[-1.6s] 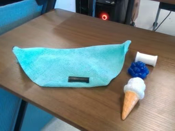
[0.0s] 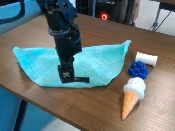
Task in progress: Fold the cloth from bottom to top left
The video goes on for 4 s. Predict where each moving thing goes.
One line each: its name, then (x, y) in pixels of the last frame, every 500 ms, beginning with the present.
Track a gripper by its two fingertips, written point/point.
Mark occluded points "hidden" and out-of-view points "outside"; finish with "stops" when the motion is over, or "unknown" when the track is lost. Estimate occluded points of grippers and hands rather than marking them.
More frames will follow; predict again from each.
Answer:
turquoise cloth: (73, 65) (73, 65) (73, 65) (73, 65) (73, 63) (70, 52) (59, 40) (50, 37) (45, 34)
black robot gripper: (68, 83)/(68, 71) (70, 88)/(71, 76) (71, 89)/(72, 80) (70, 82)/(70, 80) (68, 66)/(69, 64) (58, 37)/(59, 36) outside outside outside

